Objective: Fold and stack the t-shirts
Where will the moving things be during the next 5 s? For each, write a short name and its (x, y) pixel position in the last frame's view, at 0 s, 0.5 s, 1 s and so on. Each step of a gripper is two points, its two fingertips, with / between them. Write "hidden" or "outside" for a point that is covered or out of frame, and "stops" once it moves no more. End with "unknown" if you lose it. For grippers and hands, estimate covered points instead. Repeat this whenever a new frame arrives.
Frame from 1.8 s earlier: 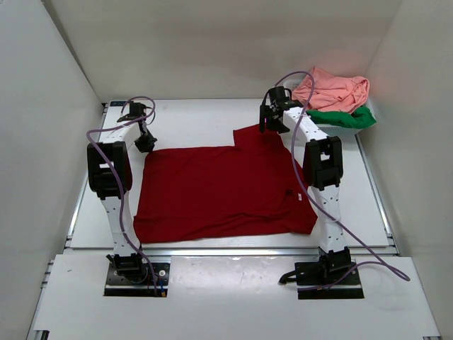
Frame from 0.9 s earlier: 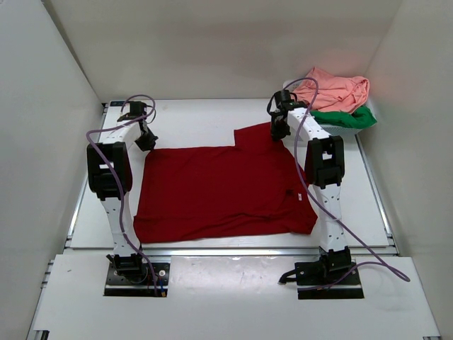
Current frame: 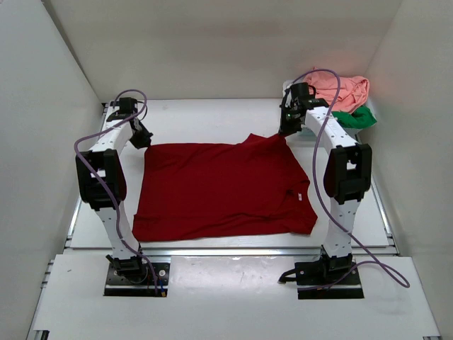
dark red t-shirt: (224, 187) (225, 198) (224, 205) (223, 206) (223, 206) (223, 206) (223, 207) (223, 207) (221, 204) (205, 191) (200, 188)
robot's left gripper: (148, 145)/(148, 145) (143, 163)/(143, 163) (142, 187)/(142, 187) (141, 193)/(141, 193) (138, 187)/(139, 186) (136, 187)/(141, 183) (171, 180)/(176, 178) (171, 200)/(174, 199) (172, 215)/(176, 213) (173, 219)/(177, 218) (188, 186)/(193, 183)
robot's right gripper: (280, 134)/(281, 134) (288, 161)/(289, 161) (292, 186)/(293, 186) (291, 198)/(292, 198) (289, 201)/(290, 202) (290, 206)/(291, 206) (287, 205)/(295, 205) (286, 197)/(294, 197) (277, 199)/(286, 200) (241, 140)/(250, 140) (239, 119)/(251, 119)

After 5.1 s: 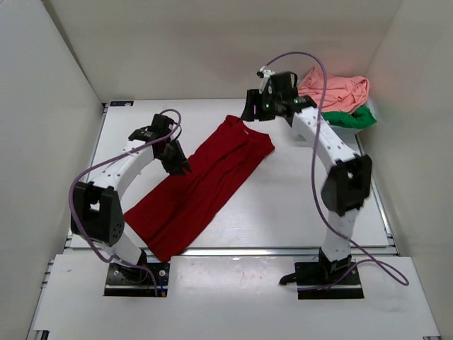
dark red t-shirt: (200, 188) (200, 188) (205, 184) (218, 180) (220, 178) stops
robot's left gripper: (187, 174)/(191, 171) (209, 152)/(213, 151) (207, 147)/(211, 146) (203, 147)/(207, 145) (203, 144)/(208, 141) (198, 145)/(207, 140) (178, 187)/(189, 183) (171, 213)/(183, 211) (172, 233)/(184, 230) (180, 237)/(192, 233) (190, 236)/(191, 236)
robot's right gripper: (241, 119)/(252, 118) (210, 211)/(211, 211) (191, 227)/(192, 227) (242, 208)/(243, 208) (246, 212)/(247, 211) (240, 196)/(251, 192) (259, 185)/(277, 187) (270, 203)/(289, 207) (248, 230)/(268, 232) (244, 240)/(263, 242) (249, 244)/(251, 244)

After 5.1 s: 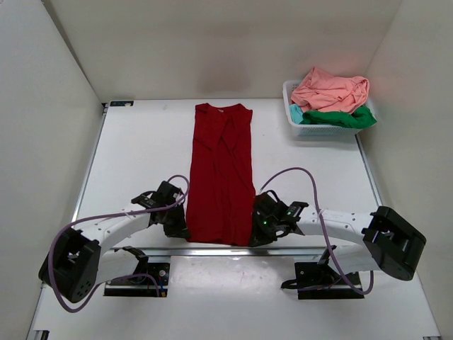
dark red t-shirt: (222, 177) (222, 181) (222, 170) (222, 161) (222, 156) (220, 151) (218, 150) (218, 150) (219, 161) (220, 184) (221, 180)
robot's left gripper: (190, 237)/(190, 237) (192, 242)/(192, 242) (194, 219)/(194, 219) (198, 176)/(198, 176) (193, 164)/(193, 164) (188, 152)/(191, 149) (181, 169)/(189, 160) (178, 188)/(187, 180) (185, 187)/(185, 187) (184, 220)/(184, 220) (186, 204)/(186, 204)
robot's right gripper: (250, 245)/(251, 245) (251, 246)/(253, 246) (255, 216)/(256, 216) (251, 182)/(252, 182) (252, 164)/(253, 165) (249, 144)/(257, 145) (248, 168)/(262, 170) (237, 189)/(250, 192) (240, 193)/(242, 194) (253, 223)/(254, 224) (256, 206)/(257, 206)

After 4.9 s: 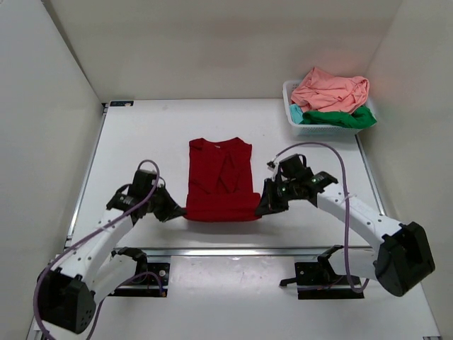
dark red t-shirt: (221, 183) (222, 167) (221, 156) (220, 154) (220, 154) (217, 158) (217, 161) stops
robot's left gripper: (185, 212)/(185, 212) (190, 159)/(190, 159) (184, 135)/(190, 126) (186, 157)/(192, 148) (187, 167)/(194, 159) stops
robot's right gripper: (256, 214)/(257, 214) (253, 158)/(254, 158) (252, 128)/(263, 134) (255, 151)/(264, 153) (254, 164)/(255, 165) (244, 167)/(245, 167) (239, 176)/(240, 176) (248, 167)/(260, 170) (243, 171)/(259, 175) (239, 166)/(254, 170) (238, 169)/(243, 170)

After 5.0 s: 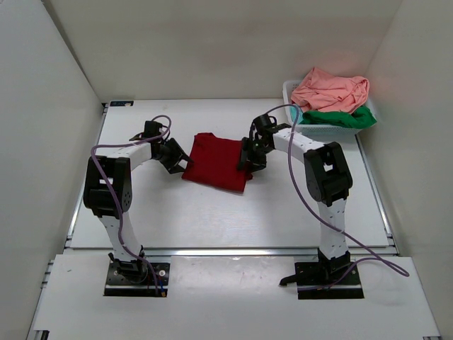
dark red t-shirt: (218, 162) (214, 164) (210, 157) (184, 146) (183, 145) (184, 145) (177, 144) (162, 141) (141, 134) (140, 131) (139, 131)
robot's left gripper: (185, 170)/(193, 162) (184, 171)/(191, 163) (173, 169)/(180, 162) (157, 150)/(165, 142) (148, 137)/(157, 131) (157, 146)/(166, 142) (162, 146)/(162, 146) (138, 138)/(138, 138) (116, 133)/(116, 133) (119, 124)/(123, 116) (129, 116)/(137, 110)
robot's right gripper: (238, 169)/(247, 172) (236, 172)/(238, 172) (234, 163)/(235, 163) (205, 149)/(206, 150) (206, 151)/(207, 151) (207, 149)/(208, 149) (211, 140)/(229, 146) (233, 151)/(255, 155) (235, 152)/(258, 157) (231, 148)/(254, 153) (230, 142)/(253, 148)

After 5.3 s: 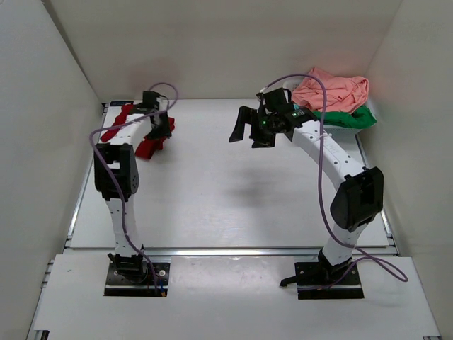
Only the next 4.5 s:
dark red t-shirt: (139, 130) (139, 130) (138, 129) (136, 128) (129, 124) (128, 120) stops
robot's left gripper: (157, 139)/(167, 137) (152, 144)/(172, 146) (150, 140)/(168, 143) (159, 136)/(160, 136) (149, 132)/(150, 132) (151, 126)/(153, 126) (150, 122)/(168, 120) (146, 126)/(166, 121) (171, 175)/(190, 170) (170, 176)/(189, 171)
robot's right gripper: (230, 140)/(252, 146) (235, 143)/(257, 150) (237, 142)/(258, 149) (237, 139)/(258, 146) (235, 137)/(256, 144) (228, 143)/(249, 149) (227, 151)/(249, 157) (251, 152)/(273, 160) (274, 165)/(294, 174) (281, 162)/(292, 169)

